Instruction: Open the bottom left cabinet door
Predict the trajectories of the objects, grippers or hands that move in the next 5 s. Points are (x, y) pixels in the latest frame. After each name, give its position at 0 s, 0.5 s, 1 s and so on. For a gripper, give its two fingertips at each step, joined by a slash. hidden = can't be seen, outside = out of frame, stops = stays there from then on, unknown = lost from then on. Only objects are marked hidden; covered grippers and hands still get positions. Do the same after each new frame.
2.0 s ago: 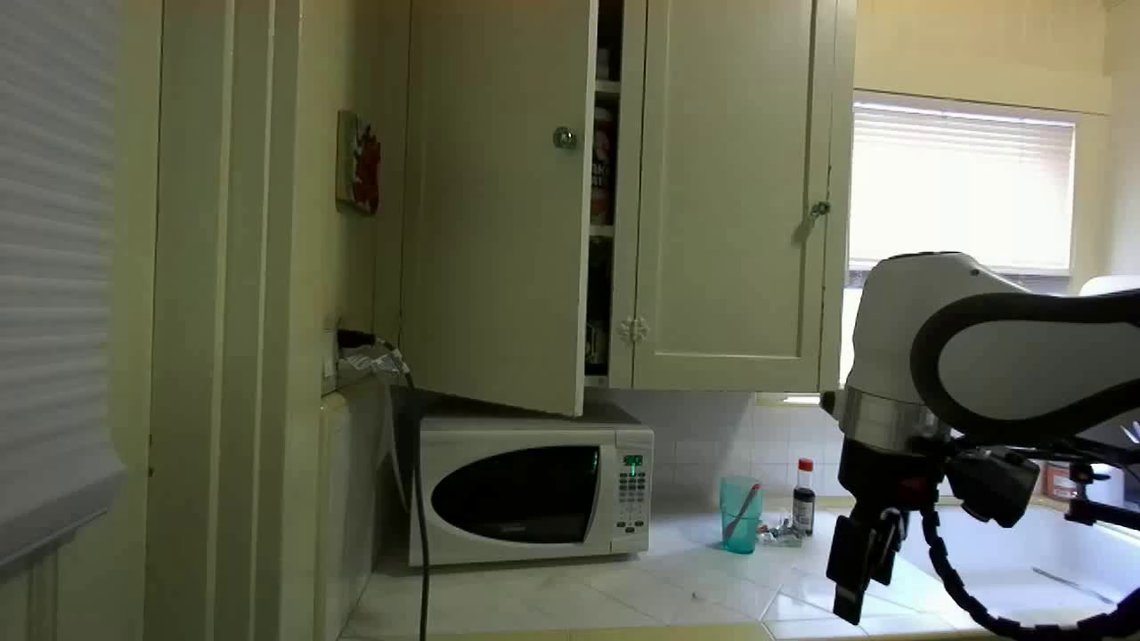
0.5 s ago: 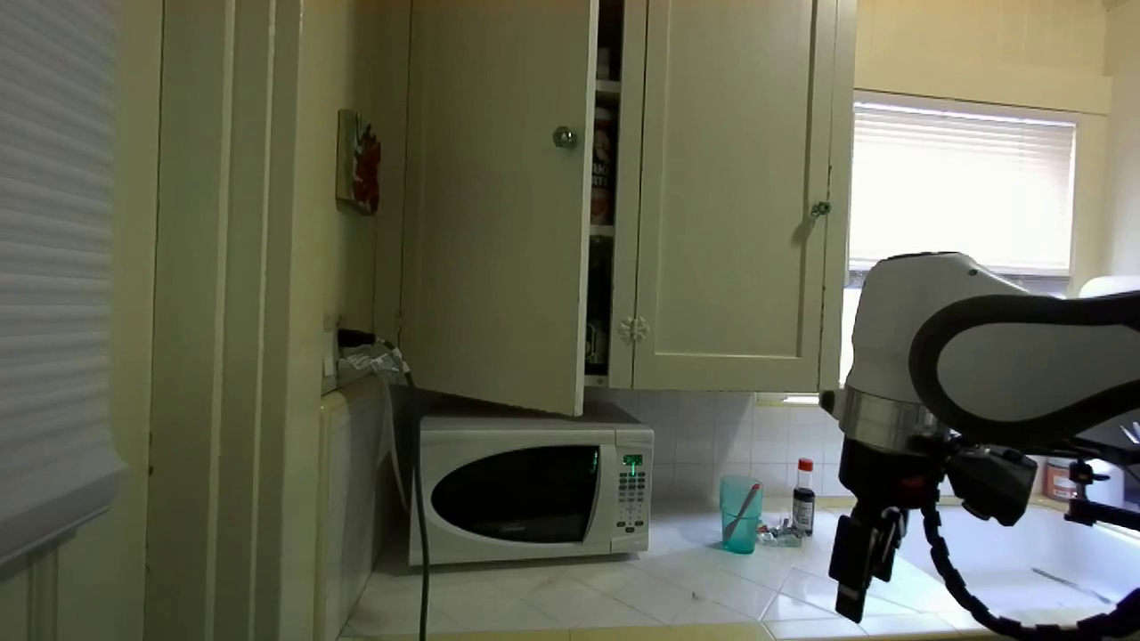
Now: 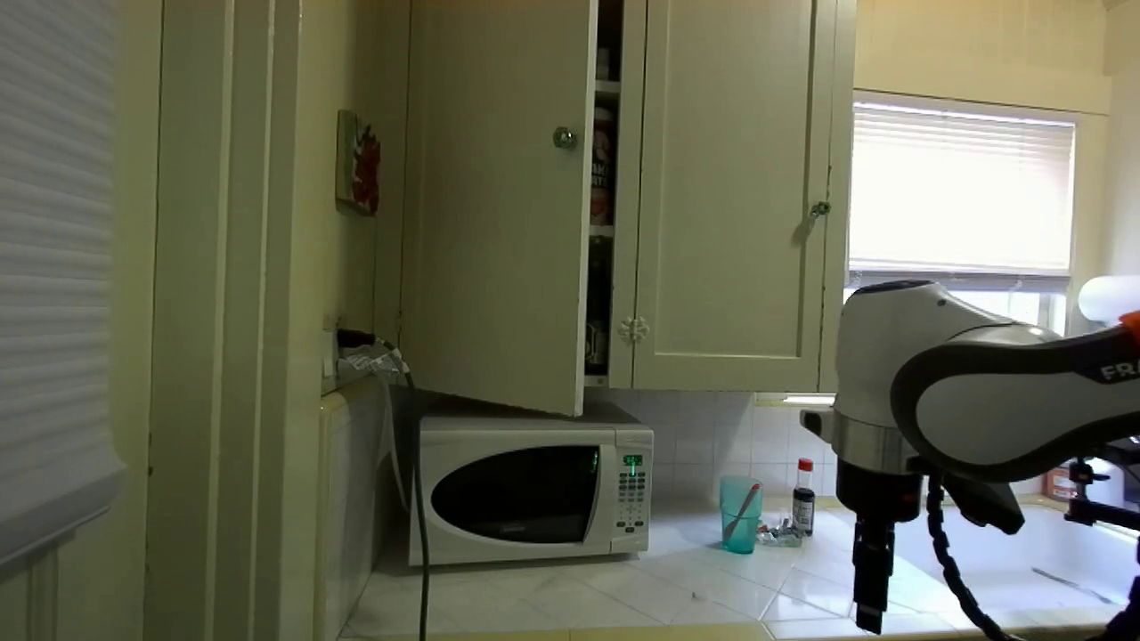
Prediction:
gripper: (870, 574)/(868, 627) (841, 625)/outside (837, 629)/outside outside outside outside outside outside outside outside outside

